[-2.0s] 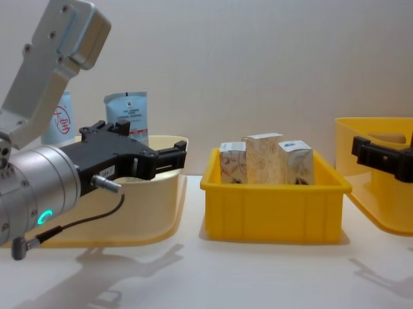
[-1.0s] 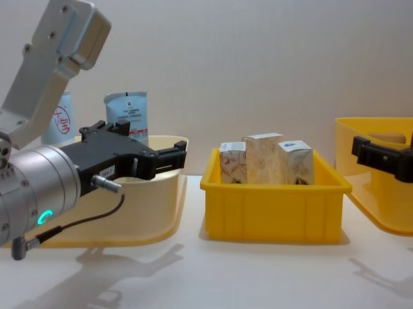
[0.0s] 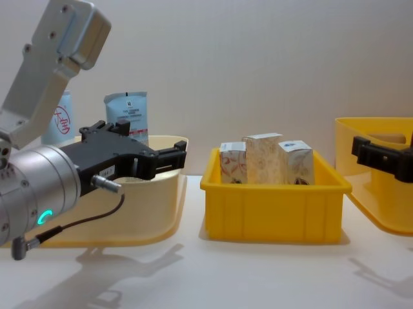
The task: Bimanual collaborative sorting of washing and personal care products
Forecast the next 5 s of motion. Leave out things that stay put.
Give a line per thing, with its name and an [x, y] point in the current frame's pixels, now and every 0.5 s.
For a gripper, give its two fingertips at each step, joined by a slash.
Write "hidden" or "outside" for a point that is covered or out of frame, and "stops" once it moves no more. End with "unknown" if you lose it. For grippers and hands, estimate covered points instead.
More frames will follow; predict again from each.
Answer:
blue and white cleanser tube: [130, 148] [130, 148] [130, 148] [130, 148] [130, 148] [130, 148] [129, 148] [126, 148] [124, 136] [126, 99] [148, 72]
left gripper: [124, 128]/[181, 153] [121, 128]/[177, 150] [103, 123]/[158, 140] [84, 124]/[137, 135] [83, 130]/[132, 137] [94, 132]/[140, 137] [105, 135]/[144, 137] [117, 135]/[137, 137] [118, 123]/[134, 124] [118, 83]/[134, 82] [139, 55]/[155, 52]

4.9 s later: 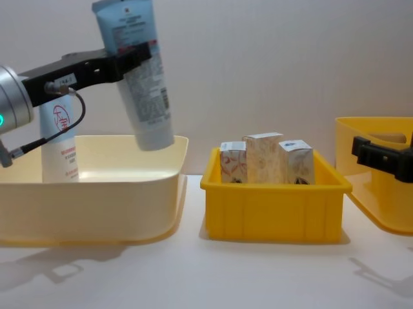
blue and white cleanser tube: [139, 72] [185, 71] [215, 94] [223, 102] [226, 105] [226, 106] [226, 106] [225, 107] [221, 108] [223, 109] [267, 106]
left gripper: [129, 55]/[146, 52] [178, 55]/[192, 52] [210, 75]/[223, 74] [220, 83]/[232, 83] [223, 85]/[236, 86] [223, 86]/[237, 86] [223, 86]/[237, 86] [223, 85]/[236, 86] [218, 83]/[242, 87] [212, 80]/[249, 89] [212, 80]/[250, 90]
right gripper: [358, 147]/[412, 139] [358, 147]/[412, 139] [358, 147]/[412, 139] [343, 144]/[400, 136] [296, 133]/[348, 126] [236, 132]/[286, 122] [205, 144]/[258, 131] [201, 146]/[223, 140] [200, 147]/[218, 141] [203, 146]/[220, 141] [248, 140]/[266, 136]

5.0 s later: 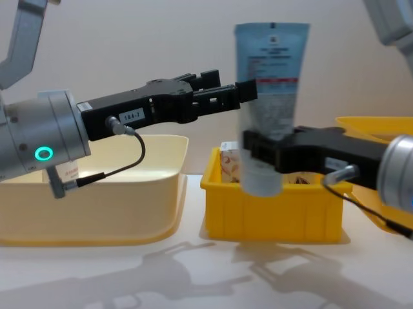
blue and white cleanser tube: [267, 106] [348, 86] [402, 43] [412, 16] hidden hidden [412, 85] [412, 142] [412, 154] stops
right gripper: [248, 140]/[266, 136] [326, 118]/[345, 116] [382, 76]/[401, 75] outside outside outside [412, 107]/[412, 106] [404, 111]/[412, 109] [401, 114]/[412, 110] [405, 93]/[412, 90] [411, 66]/[412, 64]

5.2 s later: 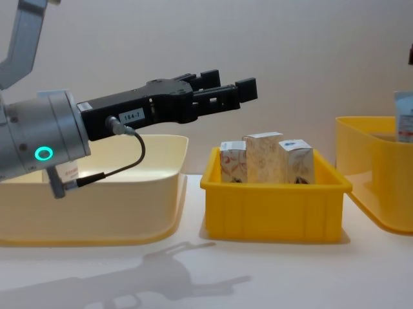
left gripper: [212, 80]/[250, 90] [203, 92]/[244, 104] [194, 105]/[239, 119] [183, 117]/[230, 132] [160, 124]/[211, 144] [137, 129]/[192, 151] [124, 128]/[182, 153] stops
right gripper: [412, 55]/[412, 54] [397, 82]/[412, 80] [381, 109]/[412, 105] [367, 132]/[412, 127] [361, 141]/[412, 135] [360, 148]/[412, 140] [356, 146]/[410, 137] [339, 140]/[396, 131] [320, 142]/[375, 131] [304, 148]/[358, 137] [292, 153]/[344, 140]

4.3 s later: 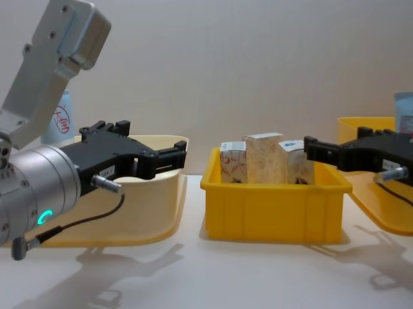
small white carton with blue logo: [296, 178] [296, 178] [296, 178] [296, 178] [294, 178] [301, 148] [309, 111] [325, 68] [359, 17] hidden hidden
right gripper: [309, 145]/[364, 135] [297, 151]/[349, 139] [285, 156]/[335, 143] [276, 159]/[321, 146] [282, 158]/[309, 148] [291, 128]/[316, 119] [301, 90]/[327, 81] [319, 48]/[346, 41] [358, 0]/[384, 0] outside outside

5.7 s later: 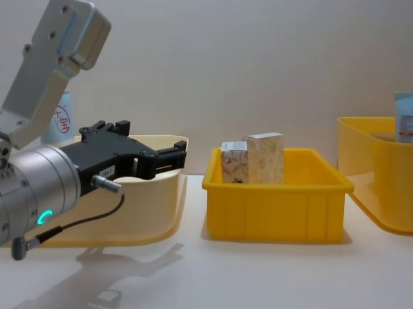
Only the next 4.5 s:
blue and white cleanser tube: [412, 154] [405, 155] [396, 156] [391, 155] [395, 154] stops

